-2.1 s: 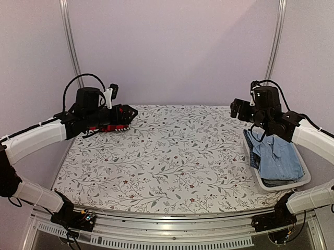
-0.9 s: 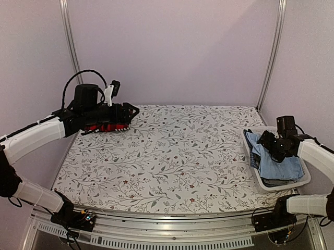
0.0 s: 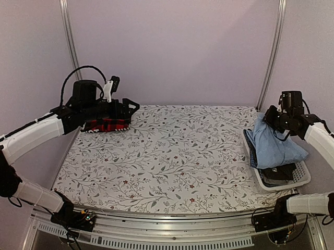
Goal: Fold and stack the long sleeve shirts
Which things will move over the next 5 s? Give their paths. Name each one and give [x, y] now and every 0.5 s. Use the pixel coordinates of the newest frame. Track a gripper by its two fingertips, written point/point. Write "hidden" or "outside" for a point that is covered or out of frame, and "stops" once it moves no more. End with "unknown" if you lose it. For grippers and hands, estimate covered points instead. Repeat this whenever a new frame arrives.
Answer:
light blue long sleeve shirt: [275, 145] [225, 128] [159, 123] [169, 154] [170, 159] [170, 159] [170, 159] [167, 155] [157, 131] [159, 107] [163, 109]
robot's left gripper: [124, 106]/[139, 107] [124, 106]/[139, 106] [118, 99]/[134, 99] [122, 114]/[138, 113] [133, 140]/[147, 141] [153, 152]/[167, 158] [162, 151]/[167, 152] [153, 136]/[153, 136] [105, 67]/[105, 67] [80, 40]/[80, 40] [79, 29]/[79, 29]
robot's right gripper: [265, 118]/[265, 118] [221, 76]/[221, 76] [177, 65]/[178, 65] [193, 117]/[206, 119] [184, 149]/[201, 146] [190, 154]/[205, 154] [187, 159]/[196, 160] [193, 153]/[193, 153] [221, 107]/[221, 107] [242, 58]/[242, 58] [256, 36]/[256, 36]

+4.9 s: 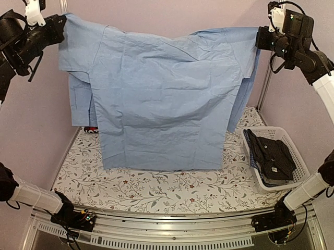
light blue long sleeve shirt: [159, 94] [176, 155] [179, 164] [165, 162] [164, 162] [164, 162] [164, 162] [164, 162] [166, 162] [170, 163] [172, 163]
robot's left gripper: [69, 20]/[69, 20] [113, 133]/[113, 133] [122, 126]/[122, 126] [104, 118]/[104, 118] [100, 126]/[109, 123] [89, 151]/[98, 146] [89, 170]/[97, 165] [94, 165]/[94, 165] [80, 132]/[80, 132] [133, 119]/[133, 119] [167, 131]/[167, 131]
robot's right gripper: [259, 33]/[259, 33] [231, 111]/[237, 111] [211, 113]/[222, 112] [204, 143]/[215, 142] [202, 156]/[212, 155] [206, 160]/[215, 158] [207, 156]/[217, 154] [205, 151]/[215, 150] [204, 148]/[214, 147] [198, 145]/[208, 144] [182, 144]/[192, 142]

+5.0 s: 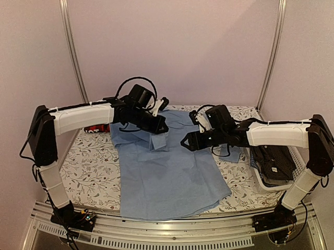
robot's left gripper: [168, 131]/[168, 131] [175, 132]/[175, 132] [175, 131]/[175, 131] [153, 119]/[162, 118] [121, 138]/[130, 136] [121, 137]/[129, 136] [136, 127]/[140, 126] [137, 115]/[143, 115] [119, 138]/[126, 136] [113, 172]/[120, 169] [108, 191]/[115, 189]
robot's right gripper: [181, 144]/[191, 141] [165, 142]/[180, 137] [163, 138]/[171, 136] [176, 132]/[176, 132] [196, 139]/[196, 139] [197, 145]/[197, 145] [203, 151]/[203, 151] [199, 129]/[200, 129] [199, 130]/[200, 130] [198, 128]/[199, 128] [194, 118]/[194, 118]

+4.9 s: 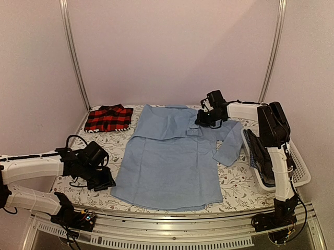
light blue long sleeve shirt: [174, 158] [174, 156] [174, 153] [180, 147] [184, 148] [185, 150] [184, 154] [183, 157] stops
robot's left gripper: [108, 188]/[115, 185] [110, 194]/[114, 193] [114, 189]/[114, 189] [134, 178]/[134, 178] [148, 188]/[148, 188] [155, 191]/[155, 191] [154, 195]/[157, 196] [151, 180]/[158, 180] [137, 162]/[145, 160] [139, 165]/[148, 163] [144, 153]/[154, 152]
robot's right gripper: [196, 123]/[196, 123] [189, 109]/[189, 109] [187, 91]/[187, 91] [199, 76]/[199, 76] [208, 83]/[208, 83] [208, 82]/[208, 82] [202, 91]/[202, 91] [187, 111]/[187, 111] [160, 143]/[165, 143] [165, 150]/[174, 149] [167, 166]/[178, 164]

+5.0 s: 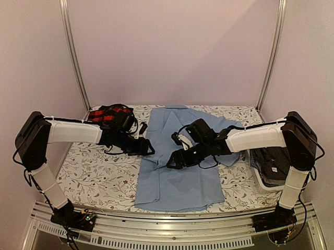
robot's left gripper: [144, 153]/[154, 152] [150, 151]/[155, 150] [145, 154]/[155, 154] [150, 157]/[155, 157] [155, 153]/[155, 153] [157, 151]/[157, 151] [146, 146]/[152, 145] [136, 161]/[145, 160] [142, 162]/[152, 162] [145, 167]/[155, 167] [152, 172]/[156, 172]
robot's right gripper: [167, 166]/[178, 164] [161, 161]/[170, 160] [164, 162]/[175, 161] [164, 166]/[174, 164] [162, 165]/[173, 161] [158, 160]/[167, 155] [158, 158]/[160, 157] [154, 159]/[163, 154] [162, 166]/[172, 162] [157, 155]/[168, 152] [158, 148]/[168, 147]

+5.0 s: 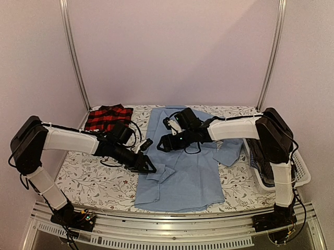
light blue long sleeve shirt: [183, 158] [183, 158] [183, 158] [183, 158] [183, 158] [183, 158] [181, 158] [172, 157] stops
robot's left gripper: [151, 172]/[156, 172] [149, 176]/[150, 176] [144, 184]/[144, 184] [138, 187]/[143, 186] [138, 160]/[144, 159] [144, 147]/[148, 146] [142, 147]/[142, 147] [133, 145]/[133, 145] [127, 141]/[135, 139] [133, 132]/[141, 130] [138, 133]/[146, 132]
robot's right gripper: [158, 148]/[168, 147] [157, 149]/[168, 148] [159, 150]/[170, 148] [160, 149]/[171, 148] [164, 145]/[174, 143] [179, 145]/[188, 144] [182, 144]/[192, 143] [191, 145]/[201, 144] [206, 153]/[218, 152] [208, 163]/[220, 162] [212, 161]/[214, 161]

